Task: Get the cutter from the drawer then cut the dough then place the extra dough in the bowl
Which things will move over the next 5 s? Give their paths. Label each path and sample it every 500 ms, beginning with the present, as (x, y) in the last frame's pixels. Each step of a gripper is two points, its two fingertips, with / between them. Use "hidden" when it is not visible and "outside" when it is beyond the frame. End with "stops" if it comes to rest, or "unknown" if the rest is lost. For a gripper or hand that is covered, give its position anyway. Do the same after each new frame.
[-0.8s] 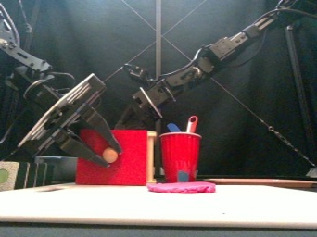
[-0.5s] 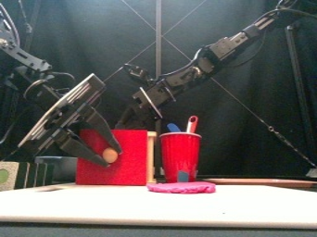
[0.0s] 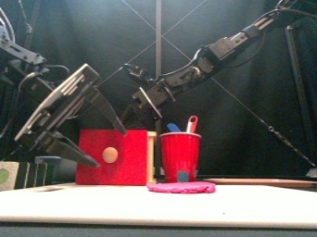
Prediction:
robot's left gripper: (82, 152)/(108, 123) (49, 102)/(61, 65) (85, 77)/(83, 59) (74, 68)/(63, 55) (71, 66)/(60, 54) (70, 68)/(58, 56) (69, 70)/(56, 58) (67, 72)/(54, 61) (67, 74)/(54, 62) (67, 75)/(55, 63) (68, 76)/(56, 64)
robot's right gripper: (122, 133)/(123, 133) (121, 133)/(122, 133) (120, 122)/(121, 123) (125, 99)/(126, 101) (125, 116)/(129, 121) (119, 120)/(123, 124) (117, 128)/(121, 130) (118, 136)/(122, 138) (122, 142)/(125, 142) (120, 136)/(122, 136) (117, 114)/(119, 115)

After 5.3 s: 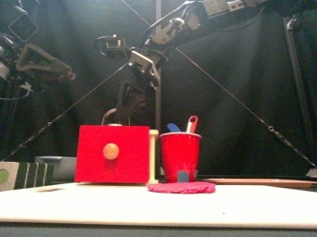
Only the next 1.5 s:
red drawer with wooden knob: (113, 154) (106, 150) stops
round metal cutter: (115, 131) (110, 126) (107, 129) (116, 89)
robot's left gripper: (68, 76)/(56, 65) (67, 80)/(57, 68) (67, 82)/(57, 70) (67, 83)/(57, 71)
robot's right gripper: (116, 105)/(119, 108) (113, 101)/(116, 105) (112, 104)/(114, 108) (119, 66)/(121, 71)

